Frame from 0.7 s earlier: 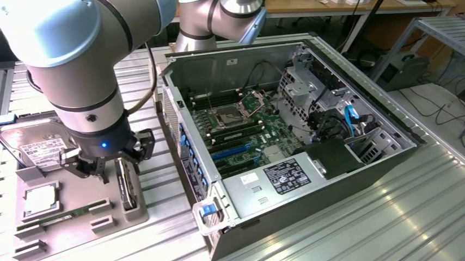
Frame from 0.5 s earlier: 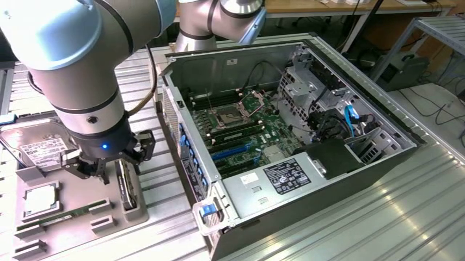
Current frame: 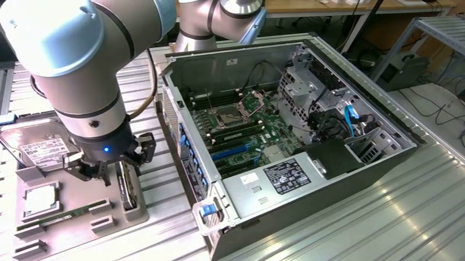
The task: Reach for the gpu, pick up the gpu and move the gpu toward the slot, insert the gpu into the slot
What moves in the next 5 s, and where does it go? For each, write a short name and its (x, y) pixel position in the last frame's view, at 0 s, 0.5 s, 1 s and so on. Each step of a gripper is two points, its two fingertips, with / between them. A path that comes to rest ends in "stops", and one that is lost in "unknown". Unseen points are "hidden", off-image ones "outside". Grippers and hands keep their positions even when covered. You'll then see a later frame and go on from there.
gripper: (137, 173)/(110, 182) (137, 173)/(110, 182) (137, 173)/(110, 182) (136, 174)/(113, 182) (133, 176)/(117, 181) stops

